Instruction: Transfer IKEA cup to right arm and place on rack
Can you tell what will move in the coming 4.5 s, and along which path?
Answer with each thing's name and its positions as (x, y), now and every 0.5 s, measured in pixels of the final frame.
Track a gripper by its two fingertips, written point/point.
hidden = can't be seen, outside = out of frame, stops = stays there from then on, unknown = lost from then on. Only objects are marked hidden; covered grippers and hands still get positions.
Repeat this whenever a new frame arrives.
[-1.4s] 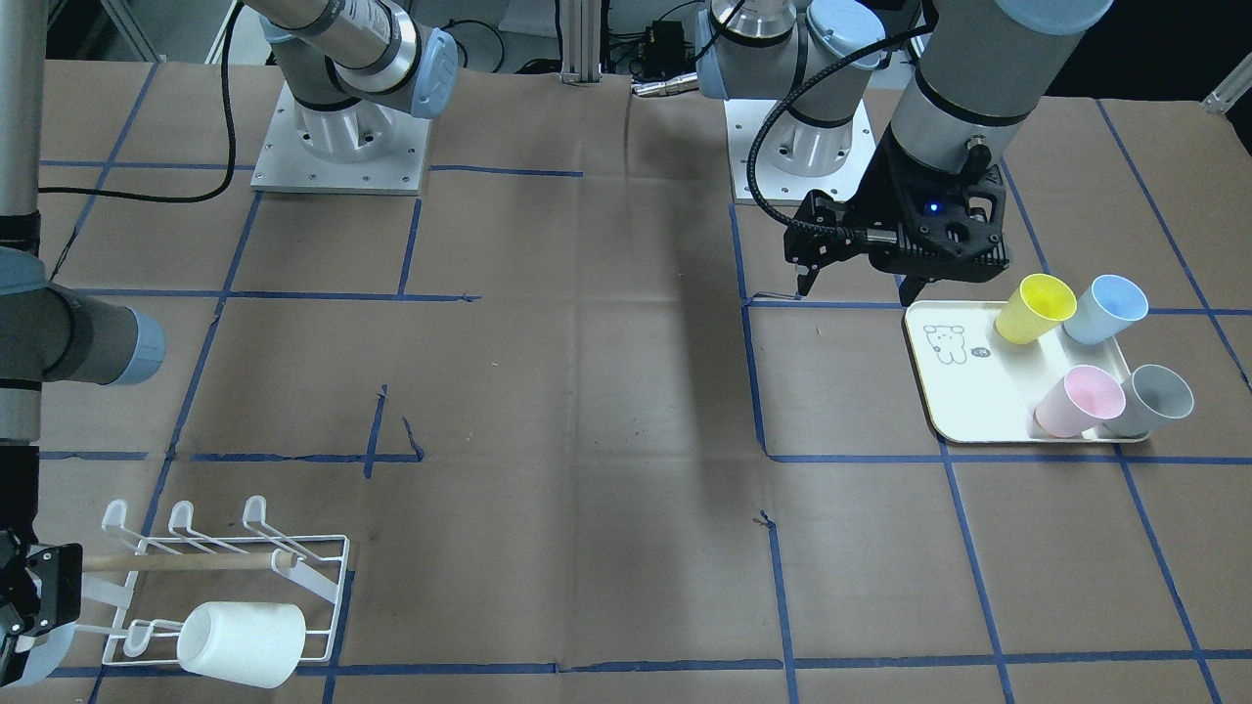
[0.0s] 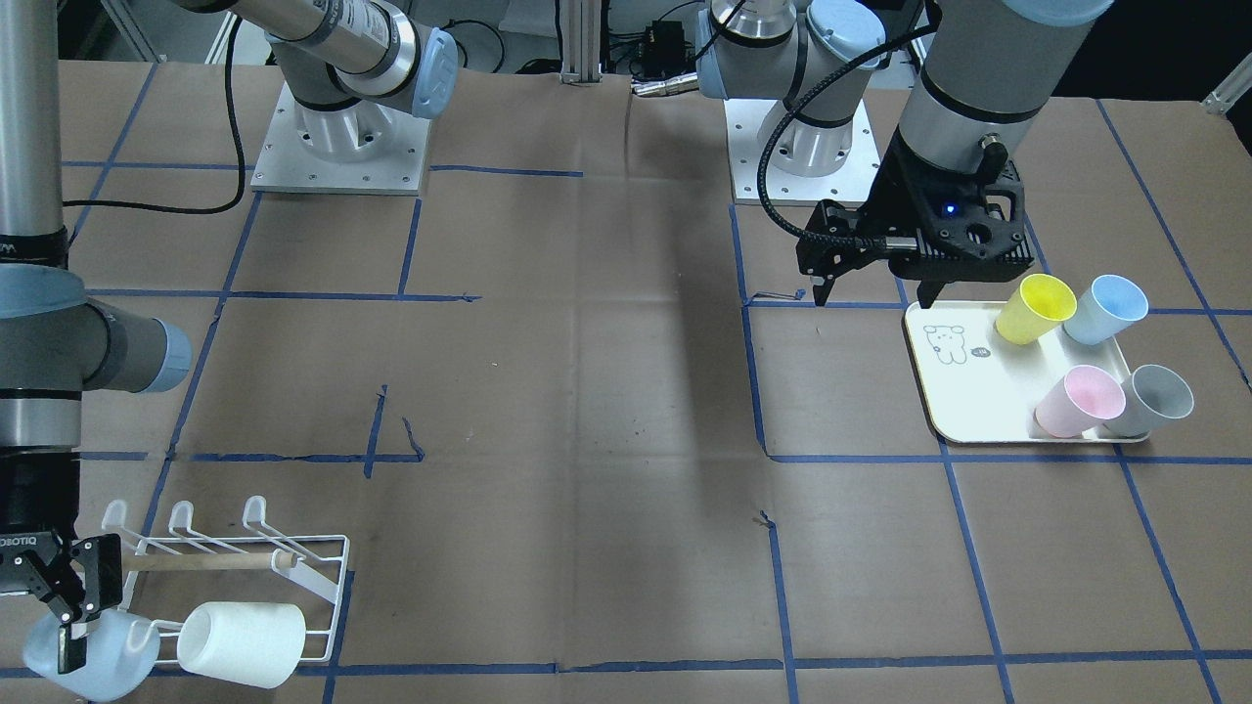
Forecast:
robot's right gripper: (61, 668)/outside (2, 636)/outside (42, 490)/outside (215, 315)/(110, 314) (332, 239)/(232, 227) (382, 225)/(284, 214) (394, 231)/(300, 221) (396, 252)/(305, 242) (390, 256)/(299, 247) (386, 259)/(294, 250)

